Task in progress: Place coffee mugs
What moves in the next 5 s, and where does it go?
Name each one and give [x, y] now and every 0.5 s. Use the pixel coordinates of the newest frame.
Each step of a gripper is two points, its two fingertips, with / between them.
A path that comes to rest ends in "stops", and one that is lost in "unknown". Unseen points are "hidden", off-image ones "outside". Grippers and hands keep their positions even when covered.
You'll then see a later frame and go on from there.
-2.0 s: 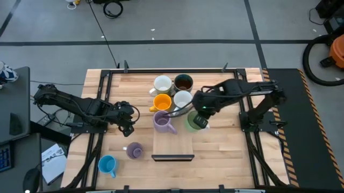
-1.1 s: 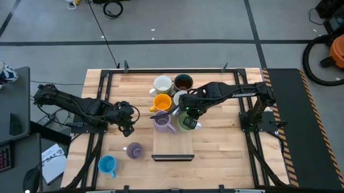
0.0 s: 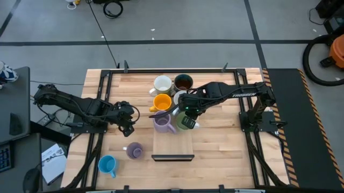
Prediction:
robot's left gripper: [133, 118]/[135, 123] [133, 118]/[135, 123] [133, 118]/[135, 123] [133, 118]/[135, 123] [137, 120]/[139, 124] [139, 131]/[139, 137] [142, 140]/[142, 145] [141, 141]/[141, 146] [139, 141]/[139, 146] [138, 143]/[138, 145] [135, 142]/[135, 142]
robot's right gripper: [188, 115]/[189, 113] [187, 116]/[189, 113] [187, 116]/[189, 113] [190, 114]/[192, 111] [202, 110]/[203, 106] [207, 113]/[208, 108] [212, 121]/[213, 117] [212, 126]/[213, 122] [210, 127]/[211, 123] [206, 128]/[207, 123] [206, 128]/[207, 124]

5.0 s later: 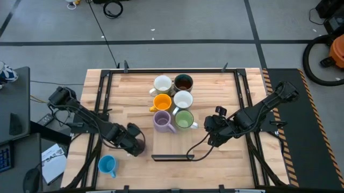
purple mug with white handle: [137, 147] [131, 141] [131, 140] [131, 140] [131, 140] [131, 140] [131, 140] [131, 140] [131, 140] [133, 141] [138, 141]
robot's left gripper: [135, 142]/[135, 142] [125, 137]/[125, 137] [125, 137]/[127, 137] [123, 136]/[126, 138] [123, 136]/[126, 138] [124, 135]/[127, 138] [137, 129]/[137, 134] [137, 129]/[137, 133] [135, 130]/[135, 134] [137, 131]/[137, 134] [136, 132]/[137, 132]

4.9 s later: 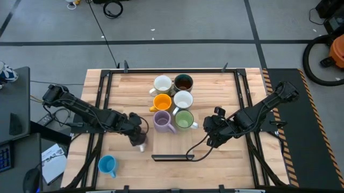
purple mug with white handle: [139, 141] [137, 143] [143, 141] [150, 139] [155, 138] [158, 138] [160, 139] [162, 142] stops
robot's left gripper: [137, 132]/[137, 132] [133, 136]/[133, 136] [133, 134]/[133, 134] [141, 132]/[141, 132] [147, 131]/[147, 131] [149, 131]/[149, 131] [151, 133]/[152, 133] [153, 136]/[154, 137] [152, 137]/[155, 138] [148, 136]/[153, 138] [139, 134]/[143, 138]

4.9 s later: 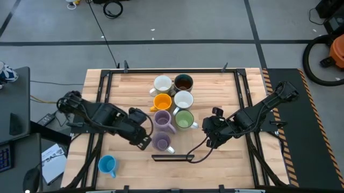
blue mug: [108, 165] [108, 165] hidden hidden hidden [112, 169] [120, 173] [131, 178] [141, 183] [154, 165] [162, 149]
robot's left gripper: [141, 133]/[145, 137] [130, 143]/[132, 149] [111, 153]/[113, 159] [106, 151]/[107, 156] [105, 155]/[106, 160] [111, 161]/[112, 167] [116, 167]/[117, 168] [123, 171]/[123, 171] [132, 180]/[132, 180] [149, 159]/[149, 159] [152, 147]/[153, 147]
robot's right gripper: [203, 130]/[204, 125] [203, 130]/[203, 125] [203, 130]/[204, 126] [203, 130]/[204, 126] [203, 130]/[204, 126] [203, 130]/[203, 126] [201, 131]/[201, 127] [199, 135]/[200, 130] [198, 141]/[198, 136] [192, 147]/[192, 142] [188, 153]/[186, 147]

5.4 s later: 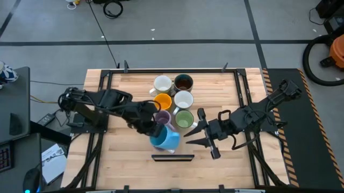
blue mug: [165, 139] [167, 130] [167, 128] [166, 129] [165, 129] [164, 130] [164, 130] [163, 131] [164, 131] [166, 130] [178, 126]
robot's left gripper: [157, 136]/[157, 136] [160, 126]/[161, 126] [160, 126]/[161, 126] [159, 126]/[159, 126] [157, 126]/[157, 126] [156, 126]/[157, 126] [156, 127]/[156, 127] [155, 129]/[156, 129] [154, 129]/[156, 130] [152, 126]/[154, 127] [143, 117]/[143, 118]
robot's right gripper: [185, 143]/[184, 137] [179, 127]/[179, 121] [177, 125]/[177, 119] [172, 129]/[171, 123] [169, 127]/[169, 123] [169, 129]/[169, 124] [170, 131]/[169, 126] [170, 129]/[169, 126] [170, 129]/[170, 126] [173, 128]/[173, 125] [183, 123]/[183, 120]

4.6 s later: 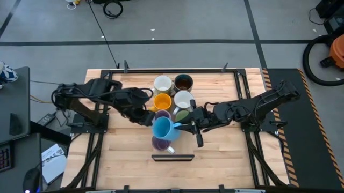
blue mug: [167, 129] [181, 125] [196, 126] [204, 136] [198, 139] [190, 141] [186, 142] [185, 144] stops
robot's left gripper: [151, 124]/[152, 125] [140, 117]/[141, 119] [139, 125]/[139, 127] [138, 125]/[138, 127] [141, 125]/[141, 127] stops
robot's right gripper: [174, 127]/[173, 124] [188, 122]/[188, 119] [210, 125]/[210, 122] [217, 135]/[217, 132] [210, 144]/[210, 141] [200, 144]/[200, 141] [195, 145]/[196, 143] [194, 147]/[195, 144] [194, 149]/[194, 145] [193, 151]/[194, 143] [195, 152]/[196, 140]

